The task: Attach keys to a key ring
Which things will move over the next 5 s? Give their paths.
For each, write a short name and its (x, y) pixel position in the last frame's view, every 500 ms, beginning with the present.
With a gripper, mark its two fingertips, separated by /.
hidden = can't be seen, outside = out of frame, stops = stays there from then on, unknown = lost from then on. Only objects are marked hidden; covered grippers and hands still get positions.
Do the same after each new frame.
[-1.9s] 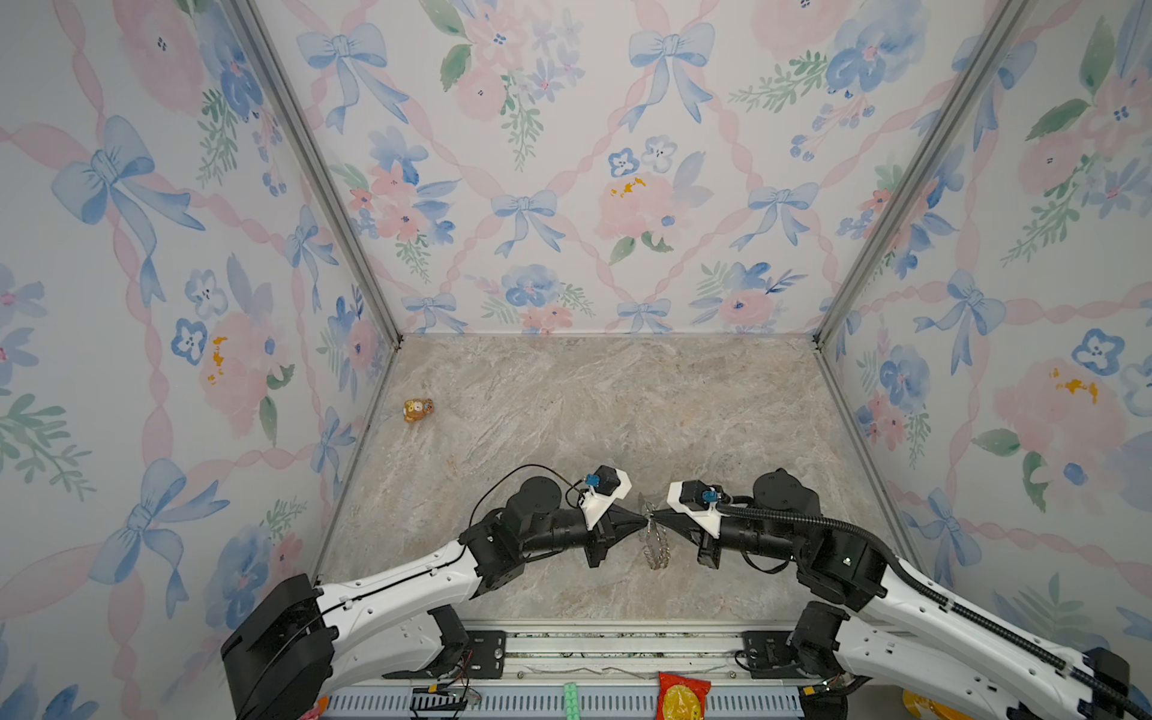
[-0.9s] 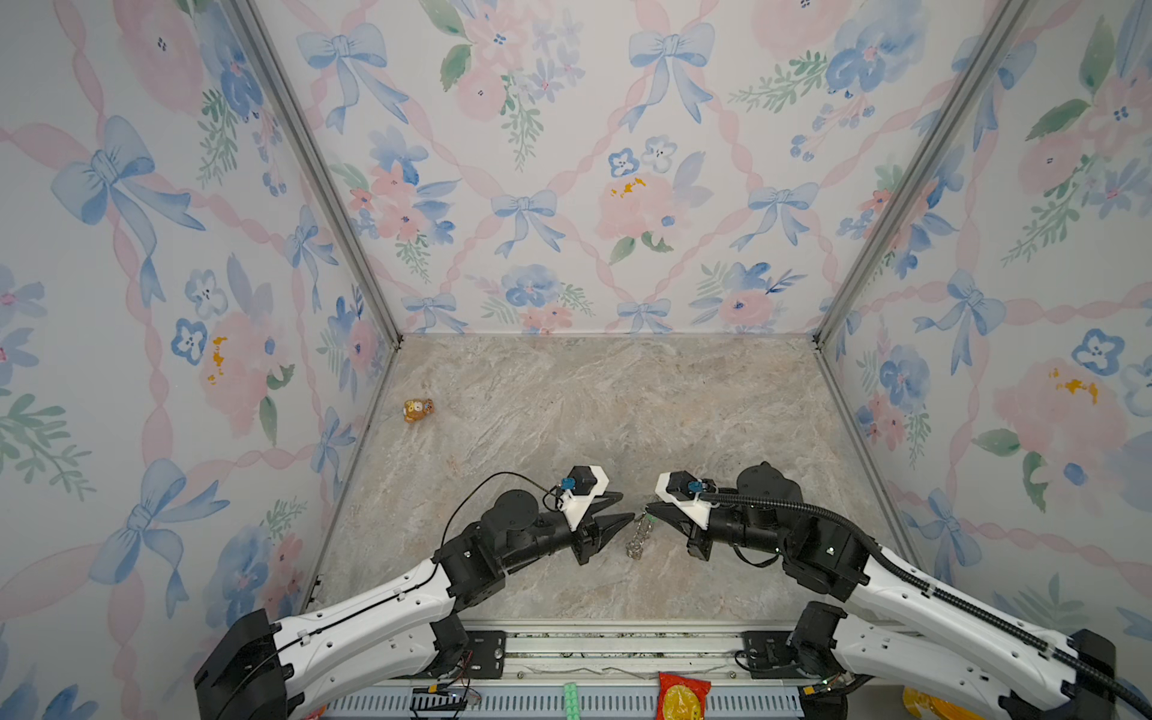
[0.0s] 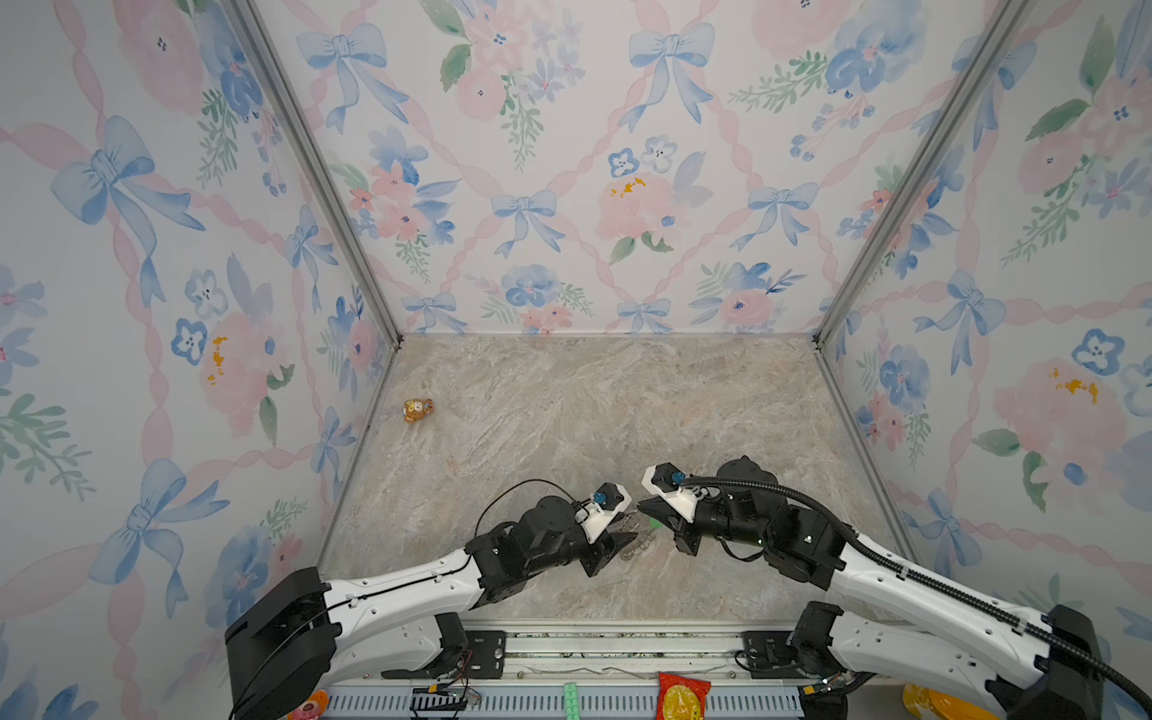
large metal key ring disc: (628, 533) (630, 531) (634, 521) (643, 528) (646, 529) (663, 517) (702, 503) (706, 500) hidden hidden hidden
green-tagged key: (652, 522) (655, 525) (641, 511) (641, 519) (640, 524) (647, 508) (658, 494) (646, 499) hidden hidden hidden
robot's left gripper: (623, 517)/(635, 535) (632, 523)/(633, 525) (620, 519)/(621, 521) (625, 526)/(626, 528) (625, 526)/(625, 528) (592, 476)/(608, 492) (547, 457)/(573, 467) (533, 456)/(561, 464) (510, 457)/(541, 462) stops
robot's right gripper: (639, 507)/(639, 506) (638, 503)/(641, 496) (669, 477)/(685, 456) (667, 504)/(675, 481) (665, 524)/(666, 518) (670, 495)/(670, 495) (694, 493)/(695, 493) (706, 489)/(706, 489) (667, 432)/(667, 431) (684, 471)/(686, 466) (699, 502)/(704, 488)

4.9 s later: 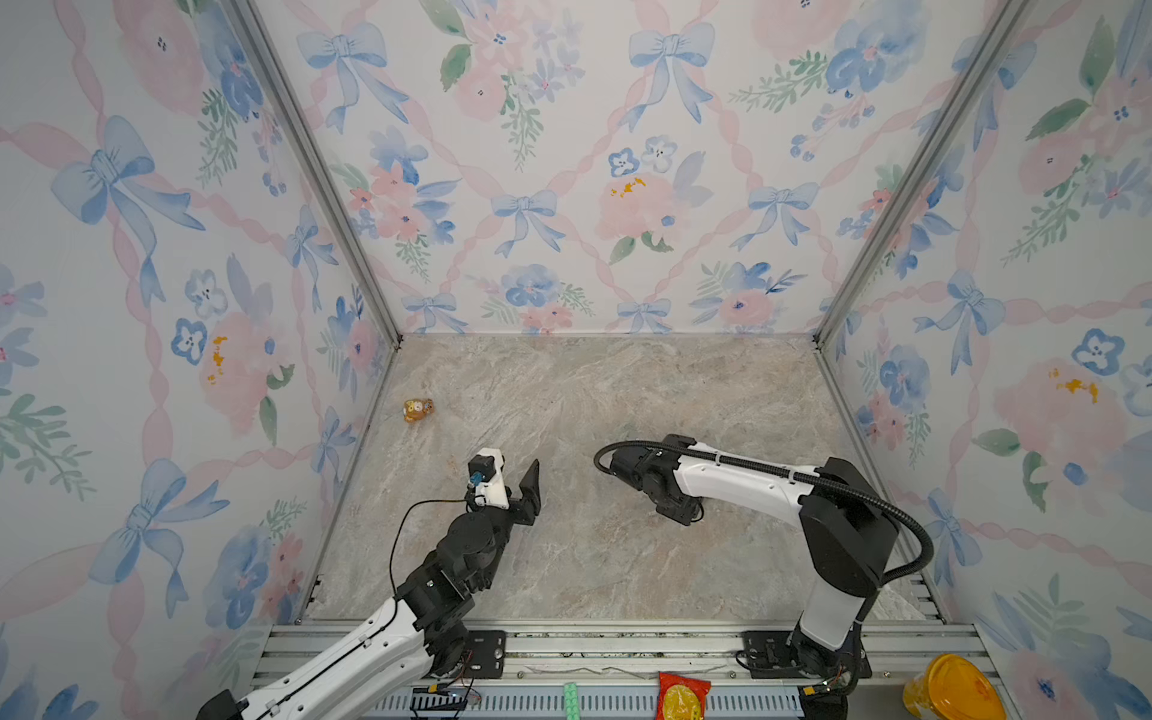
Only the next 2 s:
robot's left gripper: (504, 458)/(536, 461) (484, 457)/(530, 454) (442, 448)/(490, 439) (447, 438)/(493, 437) (444, 438)/(489, 435)
robot's right gripper: (693, 500)/(698, 488) (708, 459)/(747, 436) (733, 458)/(777, 452) (733, 441)/(774, 436) (737, 435)/(778, 435)

